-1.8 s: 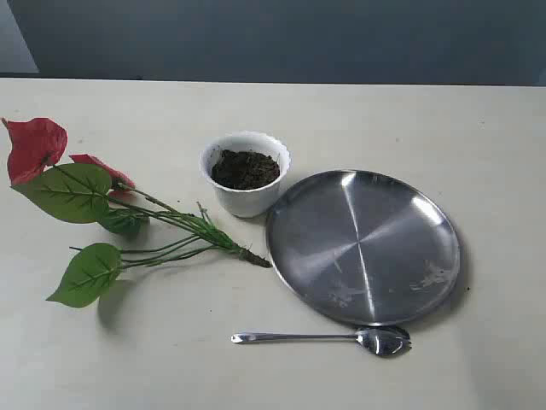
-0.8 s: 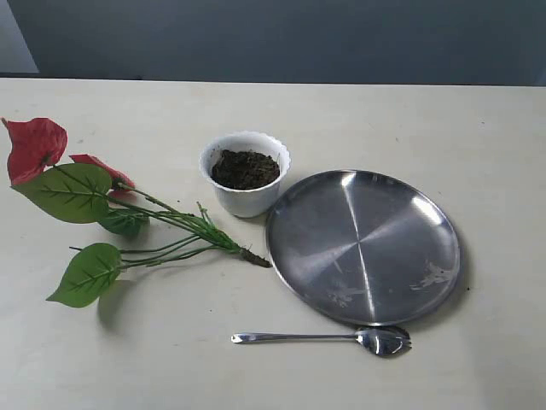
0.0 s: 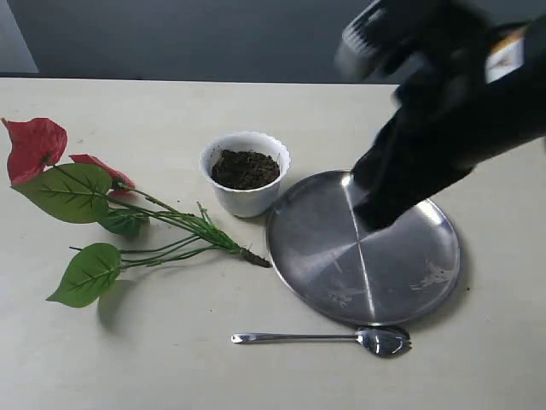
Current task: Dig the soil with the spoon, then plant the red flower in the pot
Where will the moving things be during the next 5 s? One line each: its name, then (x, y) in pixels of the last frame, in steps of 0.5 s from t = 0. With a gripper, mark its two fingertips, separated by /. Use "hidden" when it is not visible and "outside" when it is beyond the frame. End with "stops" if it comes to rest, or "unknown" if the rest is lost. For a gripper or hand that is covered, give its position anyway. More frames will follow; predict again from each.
metal spoon: (322, 340) (322, 340) (322, 340) (322, 340) (288, 321) (245, 298) (227, 239) (244, 126) (243, 131) (241, 141) (253, 145)
robot's right gripper: (356, 177)/(357, 177) (269, 362)/(271, 321) (257, 356)/(255, 319) (260, 358)/(256, 326) (248, 358)/(248, 348) (212, 344)/(214, 333) (100, 165)/(107, 154) (207, 51)/(215, 46) (215, 46)/(224, 42) (217, 80)/(225, 76) (217, 63)/(225, 59)

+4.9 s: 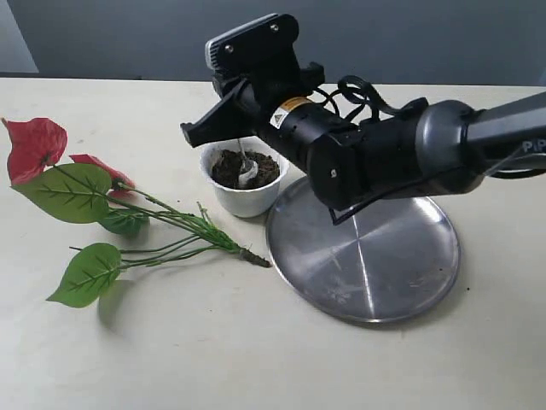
metal spoon: (241, 143) (298, 153) (355, 163) (372, 195) (380, 216) (379, 228) (373, 234) (373, 234) (373, 234) (373, 234) hidden
robot's right gripper: (219, 83)/(227, 79) (274, 17)/(284, 12) (327, 113)/(334, 106) (328, 157)/(334, 151) (344, 182)/(350, 176) (336, 189)/(349, 172) (268, 168)/(285, 150) (135, 175)/(154, 154) (243, 86)/(264, 71) outside (118, 67)/(118, 67)

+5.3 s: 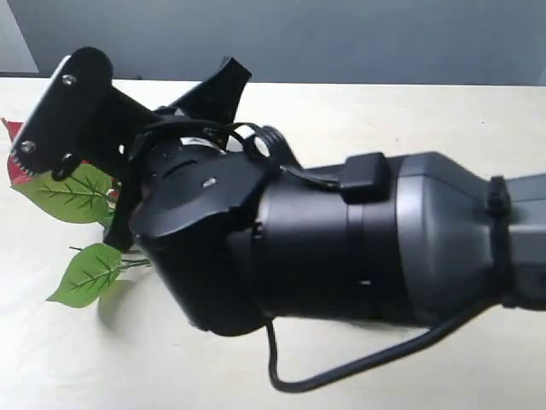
red flower with green leaves: (132, 213) (132, 213) (132, 213) (132, 213) (132, 213) (132, 213) (132, 213) (132, 213) (132, 213) (131, 211) (114, 188)
robot's right gripper: (166, 133)/(167, 133) (217, 110)/(217, 110) (134, 70)/(134, 70) outside outside (71, 310)/(72, 309) (116, 220)/(116, 220) (104, 239)/(105, 238) (113, 215)/(136, 179) (114, 218)/(130, 185) (106, 194)/(107, 192)

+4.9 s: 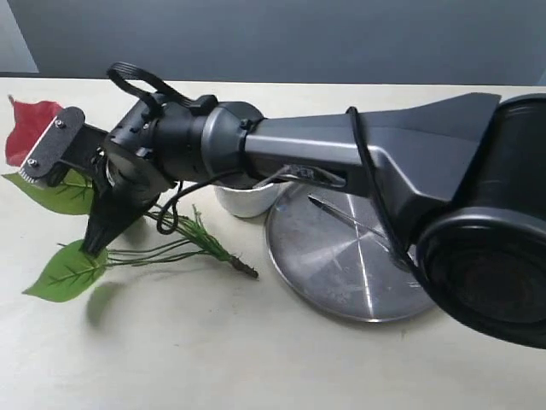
red flower with green leaves: (125, 202) (73, 132) (166, 64) (220, 61) (220, 71) (221, 79) (220, 82) (201, 85) (200, 91) stops
robot's right gripper: (117, 202)/(118, 200) (50, 106)/(53, 105) (187, 19)/(189, 19) (251, 27)/(253, 26) (233, 64)/(235, 64) (241, 79)/(242, 78) (239, 81)/(241, 80) (242, 134)/(253, 127) (242, 148)/(254, 140) (279, 146)/(282, 143) (261, 248)/(261, 248)

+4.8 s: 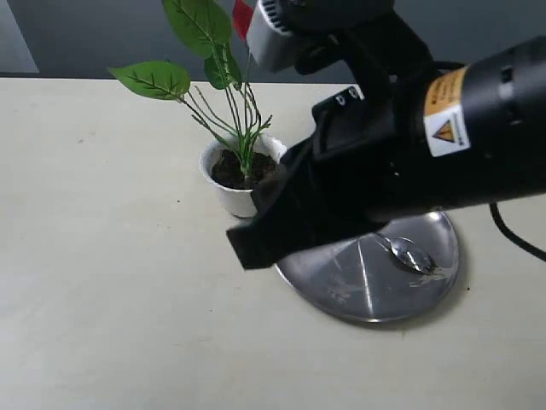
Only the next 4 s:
robot's right gripper: (261, 200)/(261, 200) (250, 252)/(251, 252) (381, 118)/(381, 118) outside outside outside outside stops

